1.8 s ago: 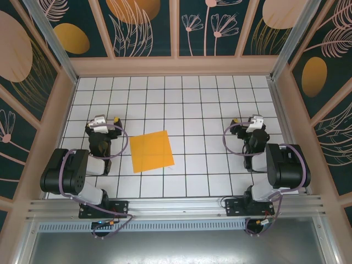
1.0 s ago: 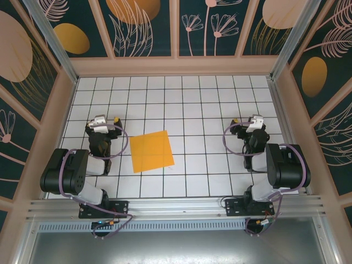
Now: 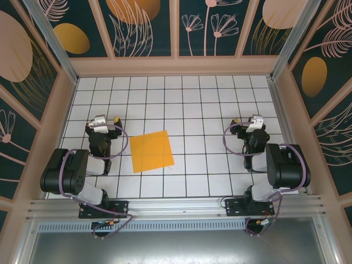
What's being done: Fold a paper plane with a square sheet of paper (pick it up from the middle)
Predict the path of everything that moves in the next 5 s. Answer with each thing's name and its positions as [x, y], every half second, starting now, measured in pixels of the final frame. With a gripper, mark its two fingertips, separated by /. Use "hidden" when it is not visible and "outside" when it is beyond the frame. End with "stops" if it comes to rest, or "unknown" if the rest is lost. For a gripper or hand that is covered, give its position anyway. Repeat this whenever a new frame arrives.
orange square paper sheet: [151, 151] [151, 151] [151, 151] [151, 151] [151, 151] [155, 149] [158, 147] [167, 144] [181, 140] [187, 139] [188, 139]
robot's left gripper: [95, 121]/[115, 118] [93, 124]/[113, 120] [81, 122]/[96, 111] [103, 134]/[113, 123] [103, 137]/[114, 126] [105, 137]/[116, 126] [109, 138]/[120, 127] [112, 137]/[122, 126] [115, 137]/[126, 127] [118, 137]/[128, 127] [120, 138]/[129, 129]
robot's right gripper: [237, 119]/[255, 121] [236, 118]/[254, 120] [223, 95]/[234, 100] [161, 118]/[171, 121] [146, 131]/[154, 132] [149, 132]/[157, 133] [156, 129]/[164, 129] [160, 140]/[167, 140] [183, 132]/[191, 134] [176, 131]/[188, 133] [177, 140]/[187, 138]

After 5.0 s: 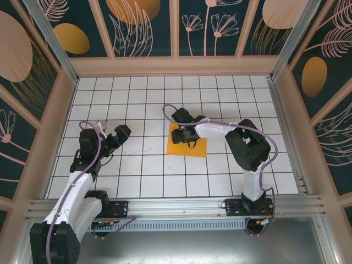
orange square paper sheet: [188, 139] [188, 139] [188, 139] [188, 139] [188, 139] [187, 135] [180, 133] [179, 135] [184, 138] [185, 138] [182, 137]
robot's left gripper: [120, 138]/[129, 129] [130, 141]/[141, 132] [139, 137]/[151, 130] [139, 138]/[151, 130] [139, 138]/[151, 131] [139, 138]/[151, 131] [139, 138]/[151, 130] [143, 138]/[154, 131] [148, 137]/[158, 130] [153, 136]/[162, 131] [153, 136]/[162, 131]
robot's right gripper: [177, 139]/[187, 138] [177, 130]/[191, 130] [179, 133]/[197, 136] [180, 136]/[197, 137] [180, 135]/[195, 136] [184, 134]/[190, 135] [176, 119]/[181, 122] [180, 129]/[186, 133] [184, 131]/[193, 135] [188, 135]/[195, 138] [183, 132]/[189, 134]

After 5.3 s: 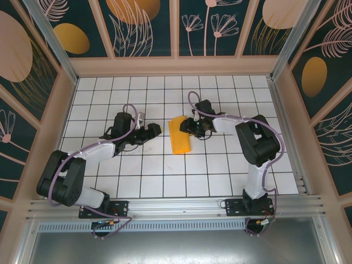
robot's left gripper: [153, 136]/[162, 131] [153, 136]/[162, 131] [153, 136]/[162, 131] [153, 136]/[162, 131] [153, 136]/[162, 131] [153, 136]/[162, 131] [158, 133]/[160, 132] [168, 132]/[168, 132] [170, 134]/[170, 134] [172, 133]/[172, 133] [172, 136]/[172, 136]

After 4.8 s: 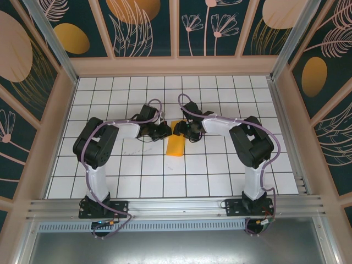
robot's right gripper: [177, 134]/[188, 138] [177, 134]/[188, 137] [186, 130]/[188, 131] [182, 135]/[182, 135] [185, 142]/[185, 142] [183, 139]/[183, 139] [185, 147]/[185, 147] [182, 149]/[182, 149] [181, 150]/[182, 150] [181, 154]/[182, 154] [181, 155]/[182, 156]

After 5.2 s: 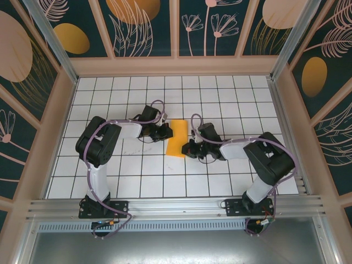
robot's right gripper: [181, 152]/[181, 152] [182, 131]/[182, 131] [184, 135]/[184, 135] [184, 126]/[185, 126] [185, 128]/[185, 128] [186, 124]/[187, 124] [187, 118]/[187, 118] [188, 121]/[188, 122] [185, 120]/[186, 120] [187, 126]/[187, 126] [181, 134]/[181, 134]

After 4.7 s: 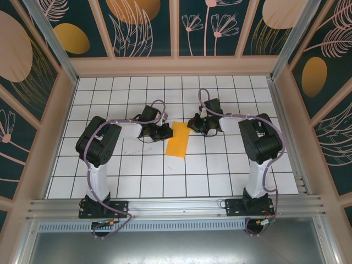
robot's left gripper: [173, 136]/[173, 136] [173, 136]/[173, 136] [173, 136]/[173, 136] [173, 136]/[173, 136] [172, 137]/[173, 137] [166, 128]/[170, 126] [162, 134]/[169, 130] [164, 132]/[170, 129] [165, 133]/[171, 130] [166, 134]/[172, 131] [170, 133]/[175, 130]
robot's right gripper: [187, 127]/[188, 127] [183, 143]/[184, 143] [178, 146]/[178, 146] [180, 153]/[181, 153] [181, 155]/[182, 155] [182, 154]/[183, 154] [187, 139]/[187, 139] [183, 136]/[186, 138] [185, 139]/[188, 141] stops

